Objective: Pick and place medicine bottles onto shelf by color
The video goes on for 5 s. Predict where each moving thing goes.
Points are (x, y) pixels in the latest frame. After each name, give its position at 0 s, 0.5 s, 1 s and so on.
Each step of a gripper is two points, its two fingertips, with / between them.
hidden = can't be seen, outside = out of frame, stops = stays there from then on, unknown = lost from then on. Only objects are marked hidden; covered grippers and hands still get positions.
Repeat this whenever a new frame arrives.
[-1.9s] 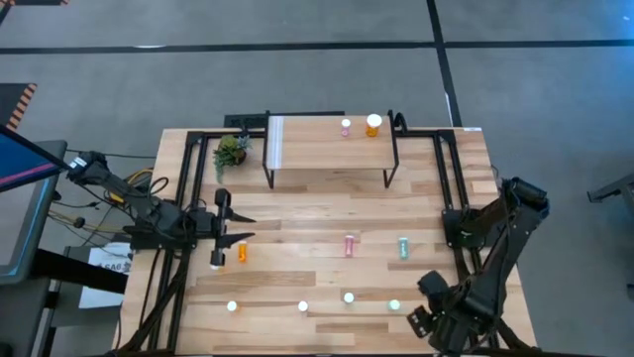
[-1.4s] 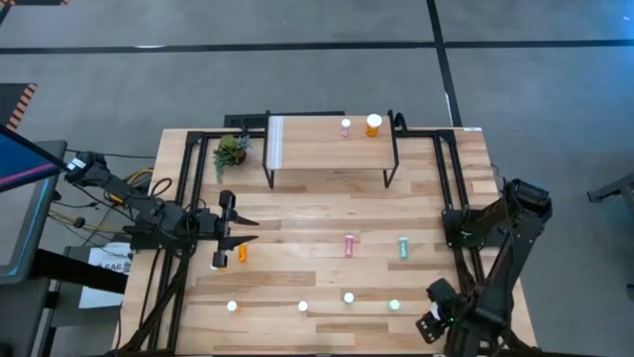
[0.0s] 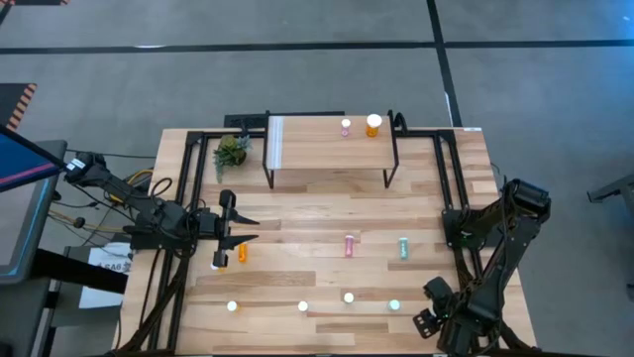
large orange pill bottle: hidden hidden hidden hidden hidden hidden (379, 199) (371, 157) (373, 150) stops
robot's left gripper: (260, 225)/(259, 236) (260, 225)/(259, 236) (260, 225)/(259, 236) (260, 225)/(259, 236) (260, 225)/(259, 236) (260, 225)/(259, 236) (261, 226)/(260, 236) (255, 213)/(255, 224) (247, 196)/(248, 206) (249, 192)/(251, 202) (250, 192)/(252, 201)
robot's right gripper: (427, 316)/(445, 308) (424, 314)/(442, 306) (425, 319)/(440, 311) (423, 316)/(436, 310) (416, 294)/(429, 288) (395, 248)/(407, 242) (378, 198)/(389, 193) (373, 157)/(384, 151) (369, 144)/(379, 138) (371, 150)/(381, 144) (370, 150)/(380, 143)

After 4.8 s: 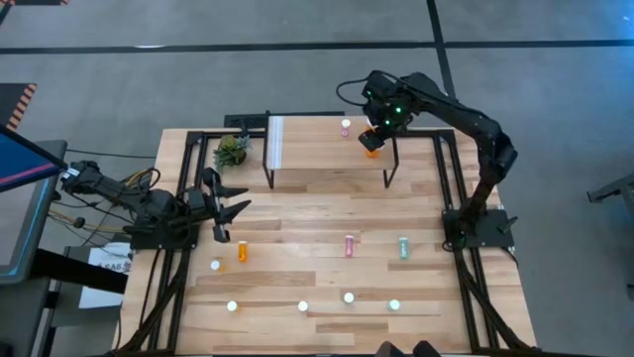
robot's left gripper: (249, 190)/(251, 200) (250, 192)/(252, 202) (250, 192)/(252, 202) (250, 192)/(252, 202) (250, 192)/(252, 202) (250, 192)/(252, 202) (250, 192)/(252, 202) (248, 186)/(250, 195) (246, 175)/(249, 184) stops
robot's right gripper: (371, 150)/(380, 143) (370, 150)/(380, 143) (370, 150)/(380, 144) (370, 150)/(381, 143) (369, 149)/(380, 143) (369, 151)/(382, 143) (376, 151)/(392, 141) (371, 165)/(382, 149) (363, 177)/(371, 157) stops

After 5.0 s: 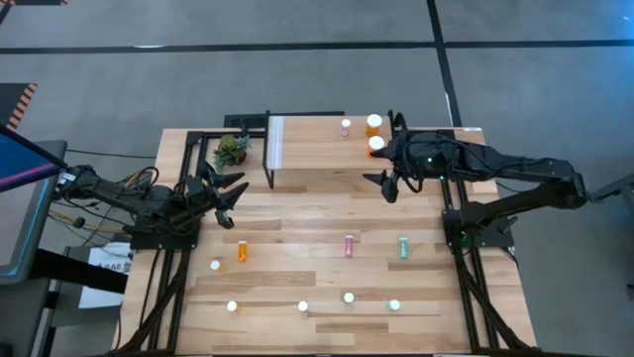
robot's left gripper: (245, 174)/(249, 182) (247, 177)/(250, 186) (263, 197)/(264, 207) (295, 231)/(294, 241) (306, 269)/(304, 279) (303, 303)/(299, 314) (307, 295)/(303, 312) (306, 299)/(303, 315) stops
robot's right gripper: (362, 176)/(369, 156) (366, 182)/(373, 164) (365, 216)/(374, 198) (375, 233)/(385, 220) (375, 238)/(384, 225) (369, 259)/(374, 239) (367, 266)/(372, 246) stops

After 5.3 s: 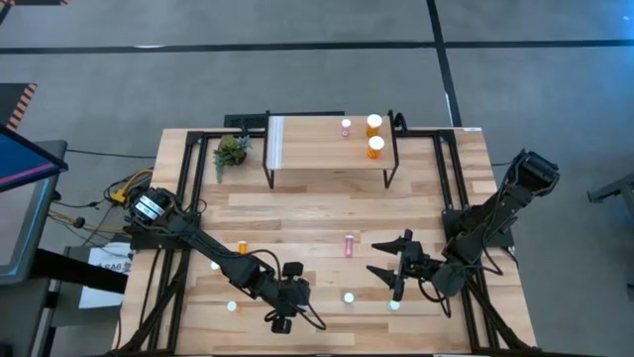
small pink pill bottle: (303, 308) hidden (334, 204) (339, 154) (344, 135) (348, 142) stops
robot's left gripper: (307, 303)/(305, 310) (318, 275)/(316, 283) (341, 194)/(341, 201) (342, 146)/(343, 153) (348, 129)/(349, 136) (349, 137)/(350, 143) (350, 143)/(352, 150) (347, 137)/(349, 143) stops
robot's right gripper: (367, 267)/(372, 246) (367, 268)/(373, 247) (367, 265)/(373, 244) (359, 251)/(366, 230) (367, 234)/(375, 213) stops

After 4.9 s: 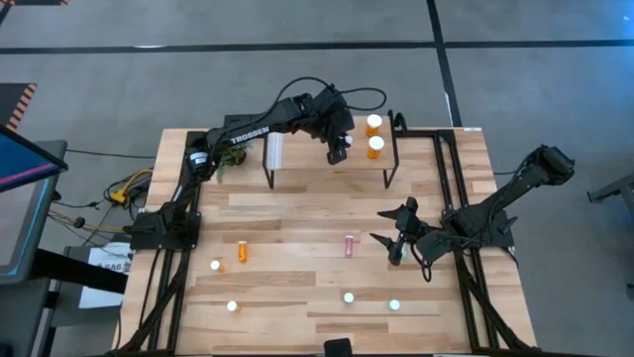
robot's left gripper: (347, 137)/(349, 146) (349, 134)/(351, 144) (344, 119)/(348, 134) (361, 182)/(360, 198) (361, 231)/(361, 247) (361, 235)/(360, 251) (344, 213)/(344, 229) (342, 218)/(340, 234) stops
robot's right gripper: (370, 234)/(378, 214) (370, 234)/(378, 214) (370, 234)/(378, 214) (370, 234)/(378, 214) (375, 229)/(384, 211) (375, 232)/(384, 215) (369, 227)/(380, 213) (347, 236)/(358, 224) (339, 247)/(353, 235) (342, 254)/(358, 244) (347, 254)/(361, 246)

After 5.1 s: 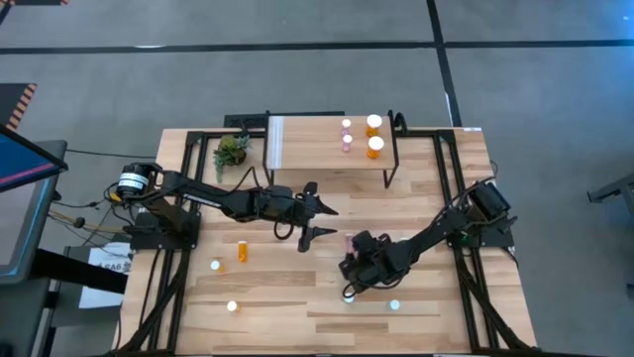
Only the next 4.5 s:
small pink pill bottle: (350, 245) (353, 246) (356, 244) (358, 241) (359, 233) (358, 226) stops
robot's left gripper: (339, 215)/(337, 231) (338, 220)/(336, 235) (342, 218)/(340, 233) (351, 209)/(347, 226) (352, 207)/(346, 225) (355, 210)/(350, 227) (356, 212)/(352, 228) stops
robot's right gripper: (348, 253)/(360, 246) (355, 254)/(360, 250) (365, 243)/(371, 238) (369, 237)/(374, 230) (362, 240)/(365, 232) (361, 234)/(361, 226) stops

